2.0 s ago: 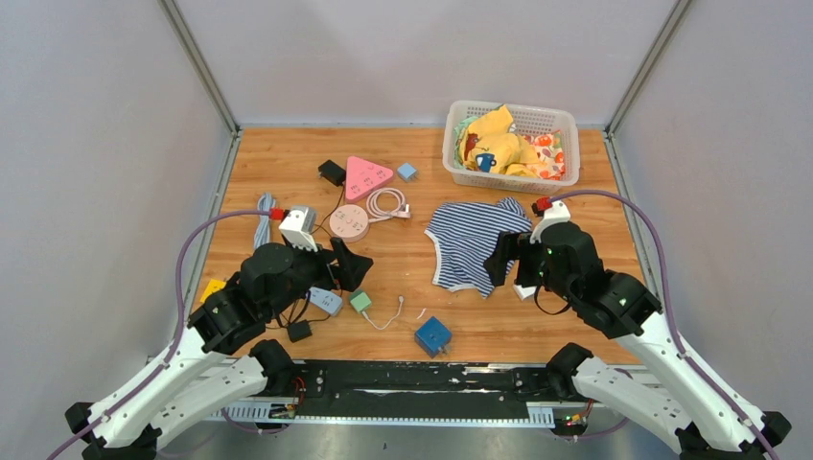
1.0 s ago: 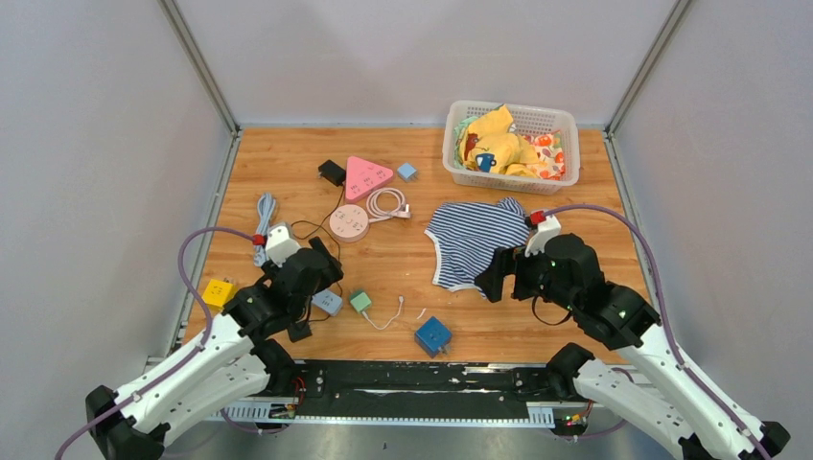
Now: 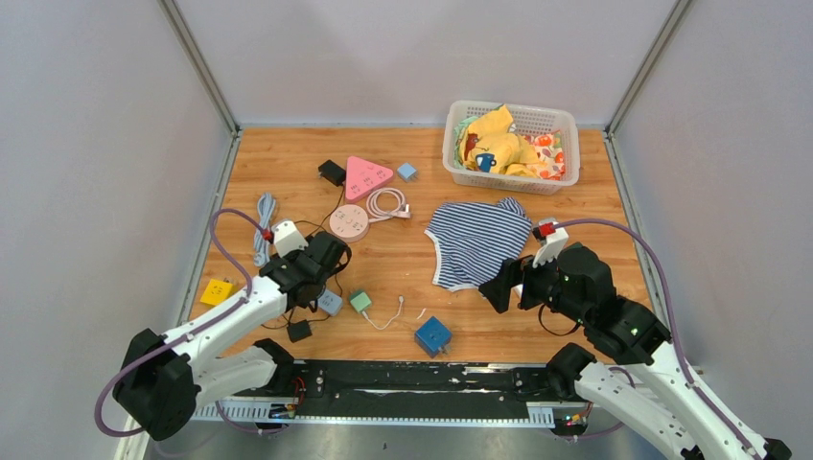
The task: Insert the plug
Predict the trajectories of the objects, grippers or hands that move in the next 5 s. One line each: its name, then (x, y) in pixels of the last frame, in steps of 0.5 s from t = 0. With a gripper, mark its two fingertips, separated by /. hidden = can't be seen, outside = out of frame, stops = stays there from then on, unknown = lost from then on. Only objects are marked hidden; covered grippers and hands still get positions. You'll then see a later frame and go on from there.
light blue power strip: (313, 294) (313, 294) (313, 294) (313, 293) (314, 292) (314, 292) (312, 292) (311, 291) (318, 287) (344, 278) (362, 274)
black plug adapter with thin cable: (299, 330) (299, 330) (299, 330) (299, 328) (298, 326) (296, 330) (296, 330) (296, 330) (299, 326) (309, 312) (320, 302)
light green charger with white cable: (361, 301) (361, 301) (361, 301) (361, 301) (361, 301) (361, 301) (361, 301) (361, 301) hidden (381, 312) (388, 314)
robot's left gripper: (299, 277)/(318, 264) (306, 270)/(320, 262) (309, 271)/(315, 268) (300, 261)/(300, 261) (280, 266)/(280, 266) (263, 277)/(263, 277) (252, 286)/(277, 264) (254, 277)/(276, 256) (258, 281)/(277, 264) (284, 280)/(307, 266) (303, 297)/(321, 284)
robot's right gripper: (480, 285)/(512, 274) (481, 286)/(512, 274) (481, 286)/(511, 275) (476, 283)/(508, 272) (448, 270)/(477, 260) (384, 275)/(410, 256) (342, 287)/(360, 266) (324, 310)/(341, 285) (330, 304)/(338, 291) (369, 298)/(380, 286) (374, 295)/(391, 279)

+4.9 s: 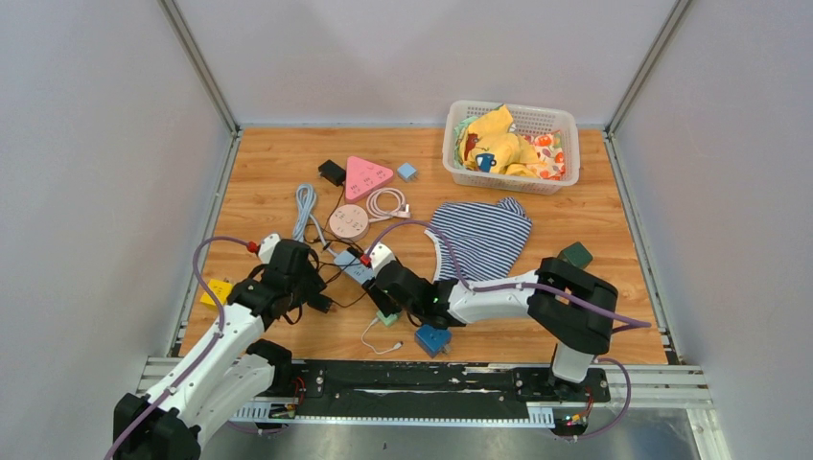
black plug adapter with thin cable: (320, 302) (320, 302) (320, 295) (312, 253) (307, 190) (345, 211) (373, 227) (381, 229) (392, 222) (420, 208) (437, 200)
robot's left gripper: (302, 294)/(320, 281) (310, 305)/(327, 291) (309, 293)/(320, 285) (296, 241)/(309, 235) (297, 176)/(311, 173) (344, 196)/(355, 201) (375, 218)/(381, 231) (381, 224)/(385, 239) (380, 224)/(385, 239) (350, 216)/(372, 238) (353, 245)/(375, 253)
robot's right gripper: (376, 296)/(390, 282) (370, 289)/(395, 268) (381, 282)/(409, 260) (386, 272)/(416, 251) (395, 258)/(426, 239) (404, 218)/(428, 206) (386, 208)/(399, 202) (378, 224)/(389, 220) (375, 228)/(378, 227) (415, 201)/(421, 198) (447, 194)/(454, 191)

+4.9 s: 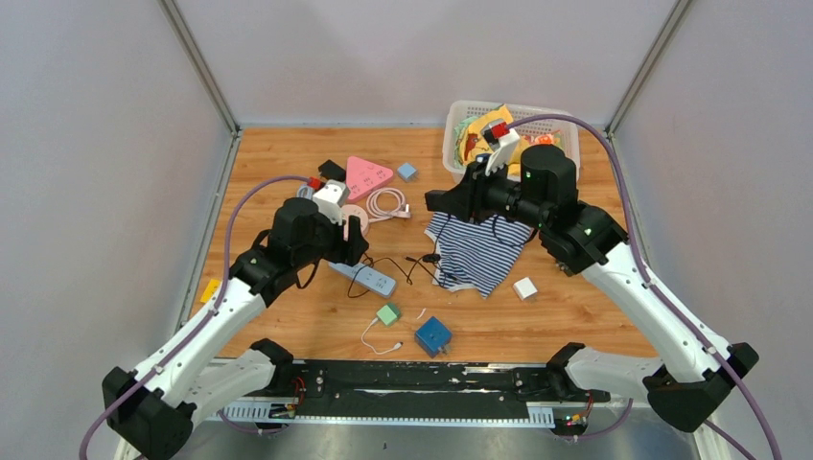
black plug adapter with thin cable: (436, 201) (444, 199) (471, 192) (523, 193) (514, 200) (471, 215) (427, 232) (379, 256) (351, 268) (344, 270) (342, 270)
robot's left gripper: (345, 235)/(368, 243) (368, 262)/(387, 272) (366, 254)/(366, 254) (295, 249)/(295, 249) (275, 264)/(275, 264) (257, 279)/(274, 259) (299, 252)/(314, 241) (307, 278)/(315, 270) (291, 287)/(295, 282) stops
robot's right gripper: (439, 198)/(445, 194) (448, 195)/(455, 192) (460, 193)/(467, 190) (520, 183)/(530, 182) (541, 181)/(551, 180) (497, 196)/(506, 193) (431, 228)/(437, 223) (383, 257)/(388, 250) (349, 273)/(353, 266) (342, 277)/(346, 271) (339, 275)/(343, 268)

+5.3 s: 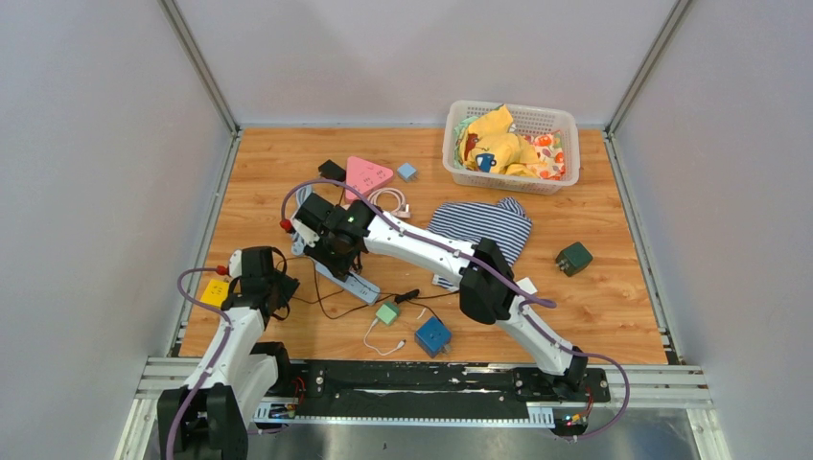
robot's left gripper: (291, 289)/(295, 283) (290, 290)/(294, 283) (290, 291)/(294, 284) (290, 292)/(294, 285) (291, 292)/(297, 281) (280, 273)/(295, 257) (294, 263)/(310, 252) (298, 264)/(314, 253) (296, 264)/(311, 253) (294, 264)/(309, 252) (298, 269)/(311, 257)
robot's right gripper: (337, 273)/(341, 267) (336, 274)/(340, 267) (335, 272)/(339, 266) (335, 273)/(340, 267) (340, 265)/(351, 255) (360, 254)/(375, 239) (403, 301)/(409, 283) (399, 301)/(403, 285) (404, 296)/(404, 296) (378, 313)/(378, 313) (349, 327)/(354, 323)

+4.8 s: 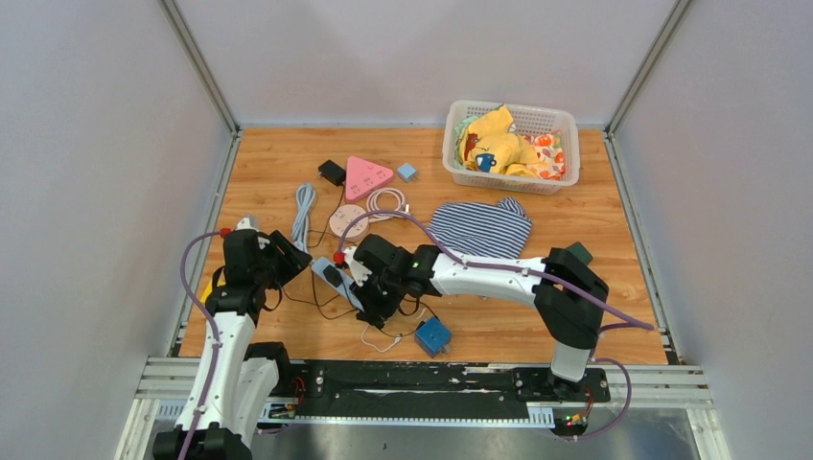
dark blue cube adapter: (433, 337) (433, 337) (433, 337) (435, 336) (431, 318) (418, 279) (399, 239) (379, 227) (375, 226) (375, 240) (379, 250)
robot's left gripper: (295, 267)/(310, 256) (300, 270)/(313, 259) (306, 268)/(318, 257) (308, 267)/(320, 257) (307, 264)/(320, 255) (315, 259)/(327, 251) (342, 246)/(359, 241) (358, 239)/(379, 241) (368, 233)/(383, 236) (366, 242)/(381, 257) (368, 246)/(382, 268)
robot's right gripper: (369, 320)/(370, 318) (346, 327)/(353, 322) (370, 308)/(385, 293) (409, 329)/(429, 306) (422, 338)/(438, 320) (412, 292)/(432, 279) (391, 233)/(412, 232) (371, 215)/(390, 219) (365, 214)/(383, 219) (368, 238)/(383, 238) (377, 252)/(390, 251)

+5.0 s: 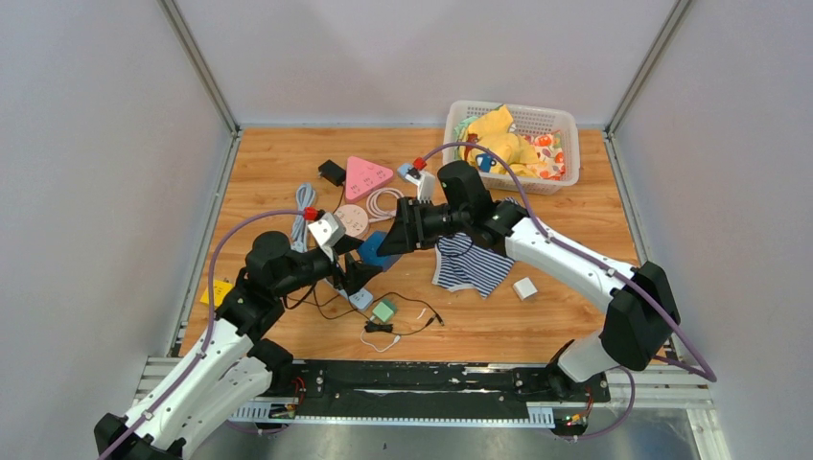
dark blue cube adapter: (379, 250) (392, 255) (375, 270) (362, 287) (357, 291) stops
robot's left gripper: (365, 242)/(382, 266) (334, 225)/(367, 235) (305, 251)/(332, 239) (317, 268)/(332, 259) stops
robot's right gripper: (379, 252)/(392, 249) (394, 253)/(412, 244) (372, 274)/(388, 258) (357, 298)/(372, 278) (353, 294)/(368, 275) (350, 294)/(366, 276) stops

